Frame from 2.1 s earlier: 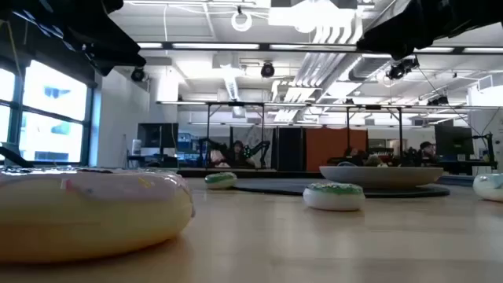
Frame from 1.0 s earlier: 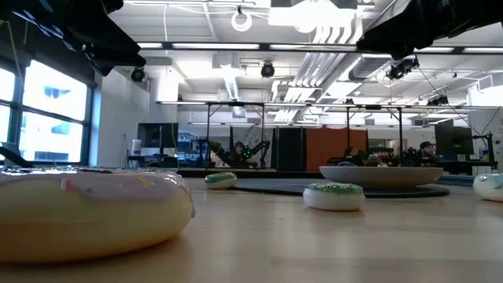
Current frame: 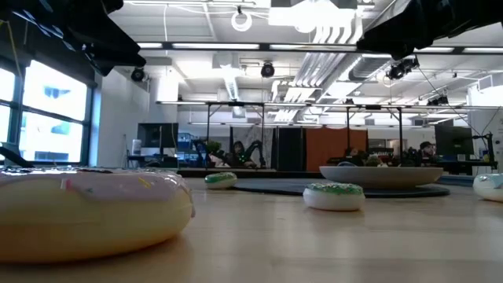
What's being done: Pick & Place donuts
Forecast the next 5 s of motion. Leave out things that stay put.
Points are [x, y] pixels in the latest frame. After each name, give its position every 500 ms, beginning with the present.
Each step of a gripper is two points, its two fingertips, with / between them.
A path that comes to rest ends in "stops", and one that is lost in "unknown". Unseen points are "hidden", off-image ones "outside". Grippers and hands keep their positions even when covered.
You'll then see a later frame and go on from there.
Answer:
robot's left gripper: [145, 62]/[140, 50] [140, 67]/[134, 55] [140, 67]/[134, 56] [130, 64]/[120, 48] [124, 71]/[113, 57] [94, 90]/[86, 72] [125, 89]/[113, 80] [104, 56]/[94, 40] [40, 135]/[37, 133] [22, 160]/[17, 161] [14, 183]/[5, 187]
robot's right gripper: [364, 37]/[357, 45] [364, 37]/[357, 45] [363, 37]/[356, 45] [364, 37]/[357, 45] [359, 18]/[353, 30] [351, 21]/[355, 27] [350, 32]/[357, 41] [344, 57]/[350, 60] [336, 65]/[337, 74] [331, 72]/[333, 80] [331, 71]/[333, 79]

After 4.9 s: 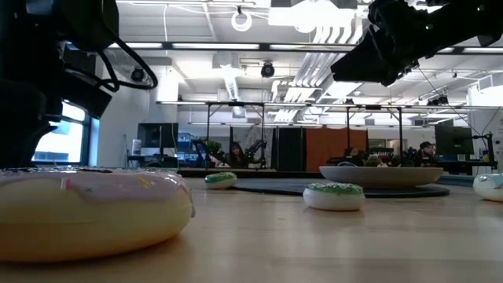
green frosted donut: [221, 181] [221, 181] [221, 181] [221, 181] [221, 181] [221, 181] [221, 181] [221, 181] [224, 180] [213, 136] [179, 126]
robot's left gripper: [12, 180]/[3, 185] [29, 181]/[28, 181] [106, 125]/[106, 125] [126, 152]/[128, 153] [120, 158]/[125, 160] [212, 117]/[216, 111] [214, 162]/[217, 160] [215, 174]/[219, 173] [219, 182]/[222, 183] [215, 136]/[216, 136] [180, 116]/[181, 116]
robot's right gripper: [331, 71]/[333, 79] [330, 70]/[332, 78] [327, 61]/[330, 70] [328, 61]/[329, 71] [328, 61]/[329, 70] [328, 59]/[329, 69] [328, 58]/[329, 69] [329, 55]/[328, 66] [329, 55]/[328, 66] [329, 54]/[328, 66] [337, 79]/[333, 92]

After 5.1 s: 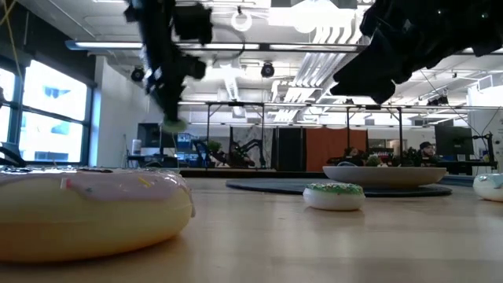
green frosted donut: [174, 126] [155, 158] [147, 167] hidden hidden hidden hidden hidden hidden hidden hidden
green sprinkled donut: [334, 197] [334, 197] [334, 197] [334, 197] [334, 197] [334, 197] [329, 194] [281, 161] [180, 113] [150, 141] [154, 161]
robot's left gripper: [174, 126]/[174, 126] [153, 161]/[153, 161] [142, 166]/[144, 166] [146, 165]/[155, 166] [181, 139]/[190, 136] [232, 82]/[239, 75] [234, 69]/[240, 61] [234, 60]/[240, 48] outside outside outside
robot's right gripper: [334, 80]/[331, 93] [322, 112]/[315, 123] [331, 144]/[320, 151] [340, 156]/[330, 161] [345, 148]/[333, 157] [331, 166]/[322, 174] [330, 197]/[320, 200] [275, 151]/[275, 152] [172, 120]/[173, 120] [152, 155]/[153, 155] [150, 161]/[156, 161]

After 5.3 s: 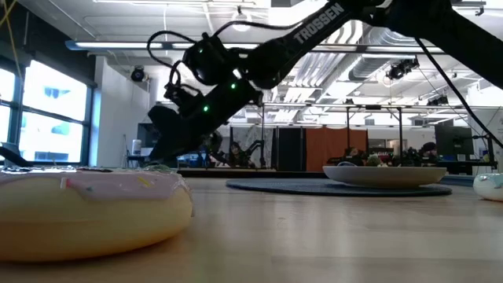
robot's right gripper: [150, 156]/[160, 157] [196, 105]/[202, 107] [348, 63]/[340, 70] outside outside outside outside outside outside [484, 171]/[483, 171] [284, 65]/[284, 65]

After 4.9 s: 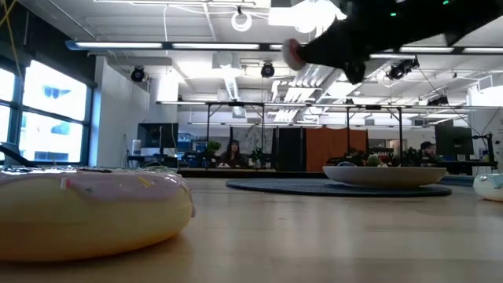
red frosted donut: [294, 54] [209, 103] [139, 147] [135, 163] [138, 170] stops
robot's right gripper: [294, 59]/[294, 60] [209, 106]/[209, 106] [139, 149]/[140, 149] [134, 160]/[140, 161] [139, 165]/[150, 167] [184, 75]/[189, 81] [403, 12]/[380, 31] outside outside outside outside

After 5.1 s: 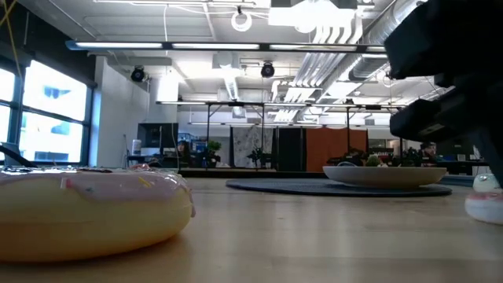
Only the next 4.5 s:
small pink frosted donut: [497, 208] [259, 101] [174, 106] [144, 155] [137, 166] stops
robot's right gripper: outside [264, 94]/[263, 95] [171, 97]/[171, 97] [128, 147]/[128, 147] [129, 159]/[135, 160] [145, 113]/[154, 116] [303, 36]/[300, 43] [443, 87]/[435, 92] outside outside

